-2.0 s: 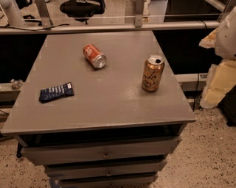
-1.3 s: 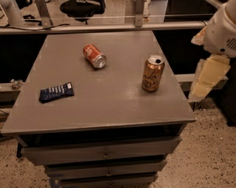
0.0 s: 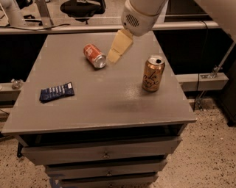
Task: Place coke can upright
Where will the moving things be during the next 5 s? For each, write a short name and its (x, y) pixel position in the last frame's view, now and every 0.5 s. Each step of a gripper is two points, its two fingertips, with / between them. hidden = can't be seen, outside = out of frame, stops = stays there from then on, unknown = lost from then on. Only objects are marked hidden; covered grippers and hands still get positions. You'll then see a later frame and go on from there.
red coke can: (94, 56) (94, 56) (94, 56) (94, 56) (94, 56) (94, 56) (94, 56) (94, 56) (94, 56) (97, 54) (92, 50)
robot gripper: (110, 64)/(136, 26) (108, 63)/(135, 26) (95, 59)/(128, 28) (77, 53)/(118, 32) (67, 54)/(109, 35) (65, 57)/(104, 38) (70, 60)/(106, 41) (76, 61)/(109, 43) (81, 61)/(110, 45) (86, 59)/(105, 47) (81, 53)/(97, 43)

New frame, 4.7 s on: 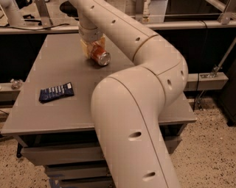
red coke can: (98, 54) (88, 48) (78, 43) (63, 38) (53, 32) (53, 32) (51, 31) (50, 31) (50, 31) (51, 32) (56, 36)
robot gripper: (88, 58)/(103, 47) (77, 50)/(93, 41) (66, 43)/(84, 35) (50, 36)/(69, 30) (39, 29)/(59, 23) (39, 29)/(59, 23) (38, 28)/(57, 22) (36, 27)/(54, 21) (36, 26)/(55, 21) (38, 27)/(57, 21) (44, 31)/(62, 25)

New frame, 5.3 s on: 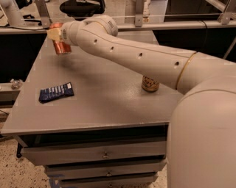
red coke can: (60, 38) (60, 41) (60, 43) (60, 45) (60, 47) (60, 49) stops
robot gripper: (48, 33)/(66, 28) (47, 37)/(65, 30) (47, 40)/(65, 32) (47, 42)/(65, 34) (48, 44)/(66, 36) (48, 46)/(66, 38) stops

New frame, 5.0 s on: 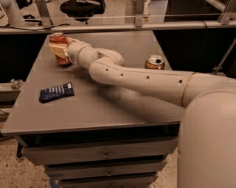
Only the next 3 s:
robot gripper: (49, 46)/(67, 38) (50, 48)/(75, 37) (45, 51)/(88, 33) (45, 44)/(90, 25) (45, 41)/(90, 22) (53, 29)/(98, 9) (63, 14)/(108, 0)

